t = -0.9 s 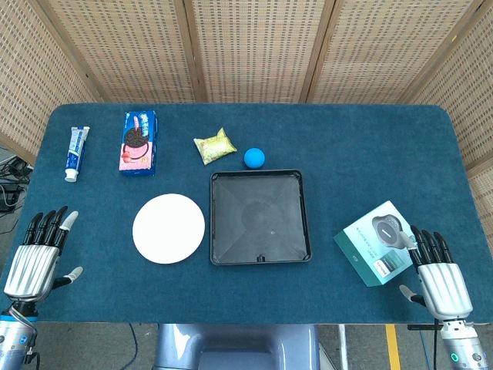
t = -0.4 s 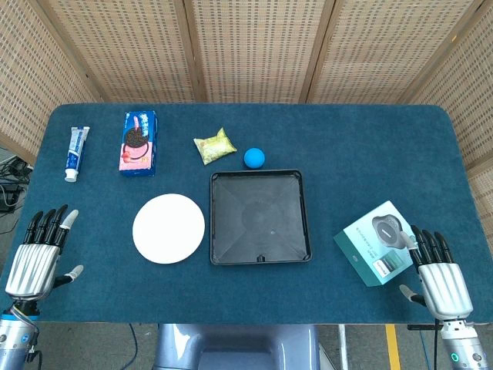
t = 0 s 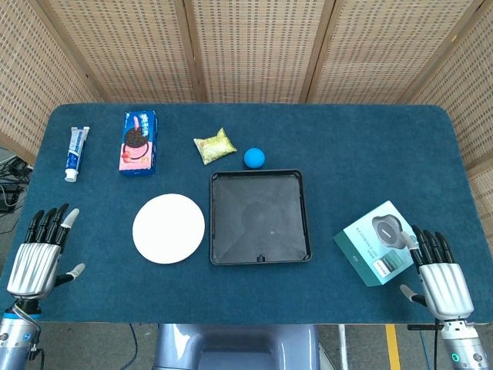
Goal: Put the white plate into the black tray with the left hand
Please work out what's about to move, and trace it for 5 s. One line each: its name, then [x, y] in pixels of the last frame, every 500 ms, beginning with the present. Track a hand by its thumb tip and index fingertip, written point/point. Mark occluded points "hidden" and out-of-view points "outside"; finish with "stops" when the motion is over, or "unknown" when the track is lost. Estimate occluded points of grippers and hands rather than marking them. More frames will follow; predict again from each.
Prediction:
left robot hand: [83, 266]/[77, 210] [90, 264]/[86, 210] [107, 257]/[113, 222] [121, 255]/[129, 231] [127, 257]/[135, 235] [131, 257]/[138, 236] [137, 255]/[143, 235] [141, 254]/[147, 235] [143, 253]/[149, 234] [143, 249]/[149, 232] [142, 239]/[146, 224]
right robot hand: [402, 287]/[403, 233] [403, 287]/[404, 233] [403, 287]/[405, 233] [404, 286]/[407, 232] [405, 286]/[409, 230] [406, 285]/[411, 230] [408, 284]/[415, 230] stops

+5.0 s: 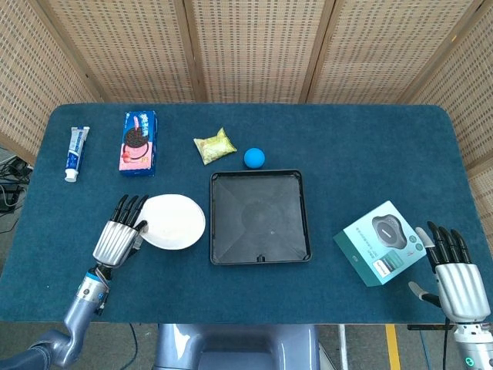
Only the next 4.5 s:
white plate: [169, 222] [166, 207] [194, 180] [226, 179] [256, 184] [272, 194] [271, 200] [266, 206] stops
left robot hand: [142, 239]/[146, 224] [143, 210]/[146, 196] [170, 185]/[176, 170] [204, 181]/[212, 167] [236, 184]/[244, 170] [254, 192]/[263, 179] [248, 201]/[268, 180] [231, 208]/[260, 176] [197, 213]/[218, 175] [122, 248]/[128, 198]
right robot hand: [411, 284]/[418, 229] [411, 284]/[418, 229] [418, 281]/[428, 226] [424, 279]/[437, 224] [430, 277]/[445, 222] [434, 275]/[450, 222] [434, 276]/[449, 222] [430, 277]/[443, 223] [422, 281]/[432, 225] [414, 284]/[421, 229]

